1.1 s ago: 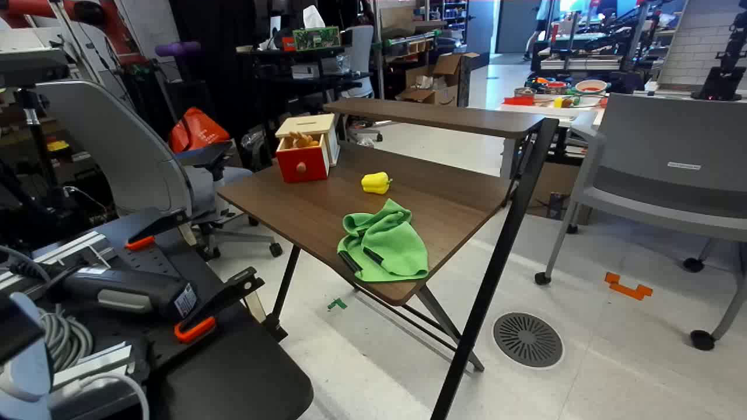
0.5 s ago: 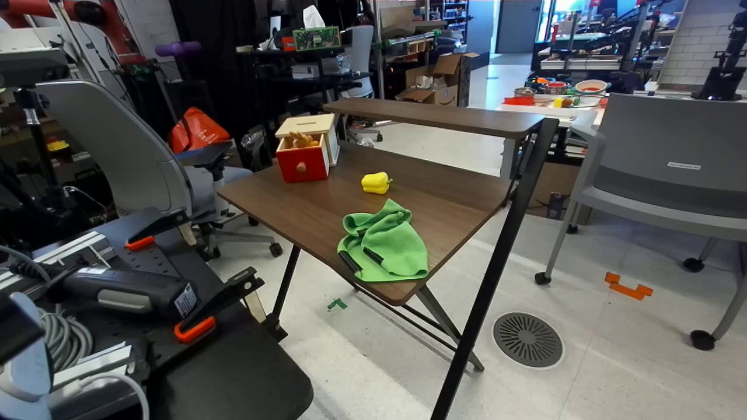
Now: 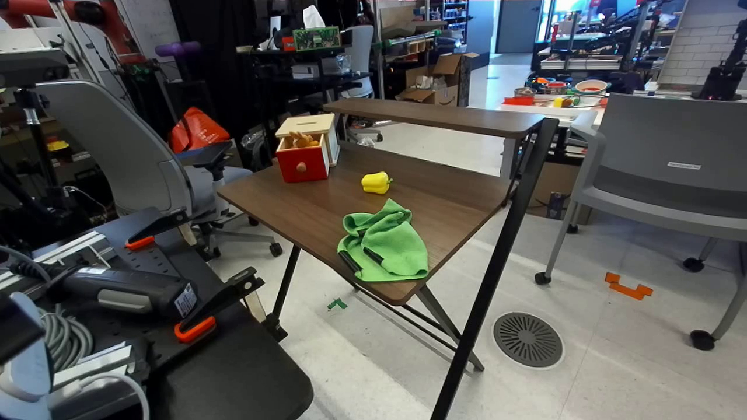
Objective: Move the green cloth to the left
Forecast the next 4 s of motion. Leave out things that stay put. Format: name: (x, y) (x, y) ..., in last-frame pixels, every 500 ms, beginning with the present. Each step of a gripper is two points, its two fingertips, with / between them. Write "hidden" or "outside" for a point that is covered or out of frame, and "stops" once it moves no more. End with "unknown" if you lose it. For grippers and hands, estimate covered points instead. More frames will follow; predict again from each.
green cloth: (383, 244) (383, 244) (383, 244) (383, 244) (383, 244) (381, 245) (370, 242) (343, 225) (315, 209)
gripper: outside (293, 38)/(311, 32) (334, 139)/(353, 120) (362, 208)/(380, 181) (378, 249)/(396, 218) (369, 256)/(386, 227) (357, 266)/(374, 238) (337, 247)/(349, 222) (305, 227)/(312, 206)

